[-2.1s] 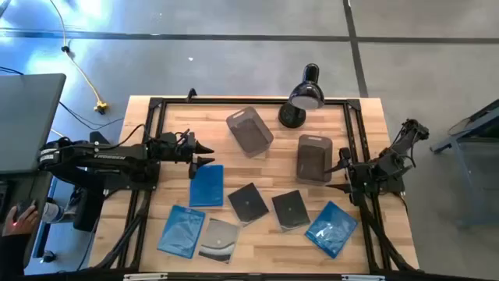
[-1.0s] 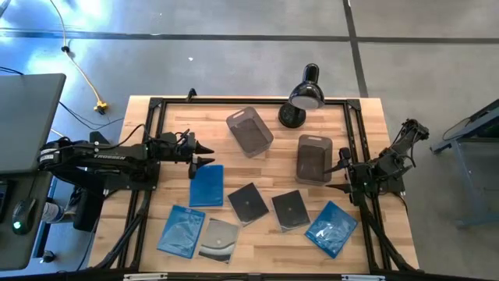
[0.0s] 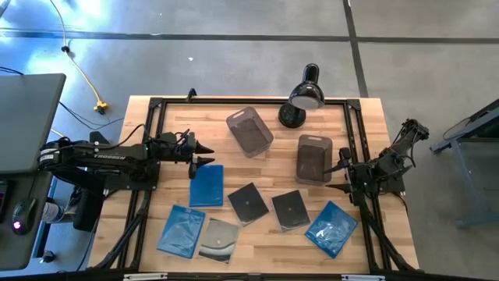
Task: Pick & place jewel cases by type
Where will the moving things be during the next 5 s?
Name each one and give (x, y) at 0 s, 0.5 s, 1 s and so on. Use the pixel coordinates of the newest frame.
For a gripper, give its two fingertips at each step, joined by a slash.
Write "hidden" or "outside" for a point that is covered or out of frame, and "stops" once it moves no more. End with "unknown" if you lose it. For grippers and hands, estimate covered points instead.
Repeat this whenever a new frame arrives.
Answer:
robot's left gripper: (215, 152)/(215, 160) (215, 152)/(215, 160) (215, 152)/(215, 160) (215, 152)/(215, 160) (215, 152)/(216, 159) (213, 144)/(215, 151) (215, 137)/(217, 144) (209, 115)/(213, 124) (196, 126)/(199, 134) (185, 142)/(185, 151) (210, 156)/(210, 163)
robot's right gripper: (326, 186)/(323, 174) (326, 186)/(323, 174) (326, 186)/(323, 174) (326, 186)/(323, 174) (326, 186)/(323, 174) (326, 186)/(323, 174) (326, 186)/(323, 174) (326, 186)/(323, 174) (334, 182)/(330, 169) (337, 147)/(339, 136) (305, 173)/(306, 161)

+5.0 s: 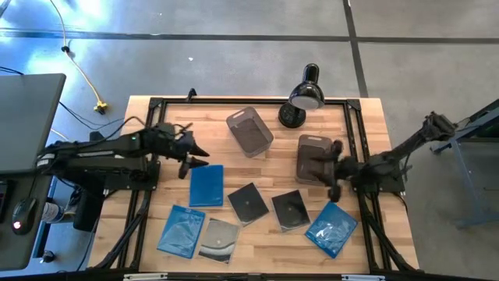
robot's left gripper: (210, 156)/(210, 163) (225, 171)/(224, 177) (231, 174)/(231, 175) (236, 174)/(236, 174) (234, 175)/(235, 181) (239, 180)/(241, 187) (240, 188)/(243, 194) (237, 194)/(239, 200) (230, 199)/(232, 204) (227, 199)/(230, 205) (232, 203)/(235, 208)
robot's right gripper: (305, 173)/(306, 161) (262, 198)/(264, 190) (257, 235)/(257, 234) (263, 233)/(263, 233) (262, 223)/(262, 223) (260, 217)/(260, 217) (261, 217)/(261, 217) (262, 219)/(262, 218) (261, 225)/(264, 216) (265, 221)/(267, 212) (264, 219)/(266, 210)

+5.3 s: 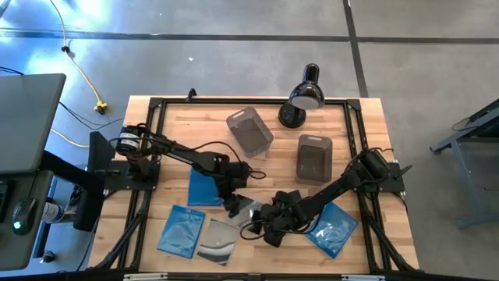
robot's left gripper: (234, 204)/(236, 209) (232, 202)/(234, 208) (225, 191)/(227, 198) (226, 194)/(226, 197) (229, 198)/(229, 198) (232, 200)/(232, 200) (235, 201)/(235, 201) (236, 202)/(236, 202) stops
robot's right gripper: (264, 219)/(267, 210) (266, 222)/(269, 213) (268, 224)/(269, 215) (268, 227)/(270, 217) (267, 226)/(268, 216) (260, 219)/(259, 209) (262, 223)/(259, 213) (260, 222)/(257, 214) (267, 228)/(262, 219) (266, 227)/(260, 221) (260, 226)/(255, 219)

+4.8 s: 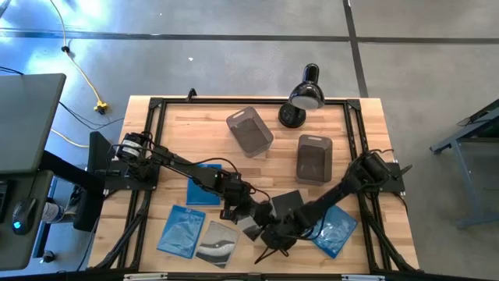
robot's left gripper: (238, 205)/(238, 205) (239, 204)/(239, 204) (240, 205)/(240, 205) (241, 205)/(241, 205) (241, 205)/(241, 205) (241, 206)/(241, 206) (241, 206)/(241, 207) (242, 203)/(240, 207) (244, 204)/(242, 209) (247, 206)/(245, 210) (249, 209)/(247, 213)
robot's right gripper: (261, 223)/(256, 216) (259, 228)/(255, 220) (260, 225)/(256, 218) (262, 230)/(257, 223) (261, 226)/(256, 219) (255, 225)/(250, 219) (256, 222)/(252, 216) (257, 220)/(253, 214) (256, 215)/(252, 209) (254, 212)/(250, 206) (255, 210)/(251, 203)

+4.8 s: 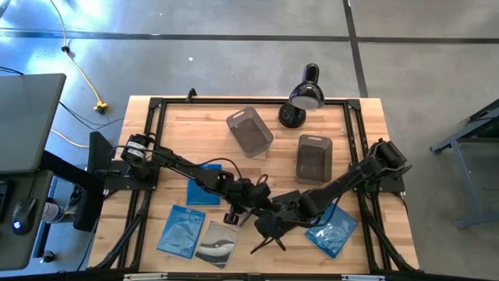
black jewel case: (251, 214) (253, 215) (251, 216) (250, 218) (250, 218) (253, 218) (255, 219) (257, 219) (269, 206) (289, 184) (309, 163)
robot's left gripper: (249, 210)/(247, 215) (248, 208)/(247, 213) (249, 210)/(247, 214) (249, 214)/(247, 218) (250, 218)/(248, 223) (250, 217)/(248, 222) (249, 217)/(248, 221) (240, 204)/(238, 209) (232, 186)/(230, 191) (223, 155)/(223, 160) (217, 135)/(218, 141)
robot's right gripper: (254, 206)/(250, 200) (256, 214)/(252, 208) (255, 216)/(250, 209) (254, 216)/(250, 209) (255, 212)/(251, 206) (257, 218)/(252, 211) (258, 217)/(255, 213) (260, 220)/(259, 219) (261, 211)/(261, 210) (282, 181)/(282, 180) (312, 165)/(313, 164)

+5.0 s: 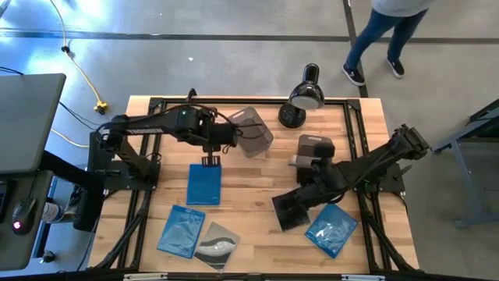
black jewel case: (309, 163) (317, 165) (318, 164) (323, 163) (331, 160) (326, 158) (322, 157) (318, 157) stops
robot's left gripper: (217, 135)/(218, 141) (217, 132)/(217, 138) (219, 132)/(219, 138) (219, 132)/(219, 138) (219, 132)/(219, 138) (219, 132)/(220, 138) (227, 136)/(228, 141) (227, 137)/(228, 143) (223, 146)/(224, 151) (231, 165)/(231, 171) (256, 185)/(256, 190)
robot's right gripper: (312, 165)/(313, 164) (322, 162)/(322, 161) (314, 168)/(314, 167) (319, 167)/(319, 166) (327, 162)/(326, 161) (326, 158)/(324, 157) (327, 158)/(322, 155) (339, 167)/(334, 163) (311, 181)/(310, 175) (290, 214)/(290, 207) (288, 228)/(287, 222)

